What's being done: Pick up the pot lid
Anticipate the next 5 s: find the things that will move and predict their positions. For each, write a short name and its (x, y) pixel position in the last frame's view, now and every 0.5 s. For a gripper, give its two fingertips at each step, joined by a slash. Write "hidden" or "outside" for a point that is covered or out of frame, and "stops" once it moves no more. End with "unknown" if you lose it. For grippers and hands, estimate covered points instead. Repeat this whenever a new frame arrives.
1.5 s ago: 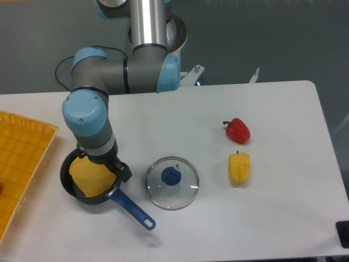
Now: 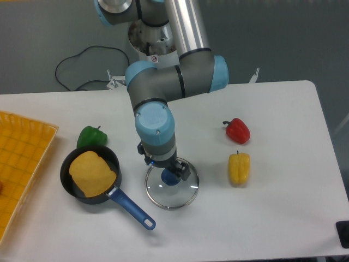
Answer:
gripper: (178, 176)/(152, 161) (184, 185)/(162, 166) (189, 190)/(167, 171) (188, 189)/(166, 172) (188, 189)/(166, 172) (187, 189)/(165, 172) (186, 189)/(165, 174) (183, 188)/(169, 178) (182, 188)/(170, 179) (181, 186)/(169, 177) (179, 186)/(171, 180)

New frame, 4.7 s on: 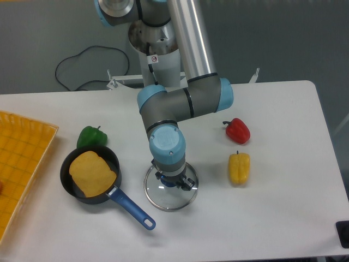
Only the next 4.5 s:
glass pot lid with blue knob: (171, 186) (170, 185) (170, 185) (170, 185) (170, 185) (170, 185) (169, 184) (167, 183) (167, 183) (166, 180)
gripper: (180, 186)/(170, 178) (184, 190)/(168, 179) (189, 192)/(165, 175) (184, 185)/(161, 168) (182, 185)/(159, 169) (179, 185)/(156, 169) (177, 185)/(154, 170) (172, 183)/(160, 174) (169, 181)/(164, 177) (168, 178)/(163, 175)

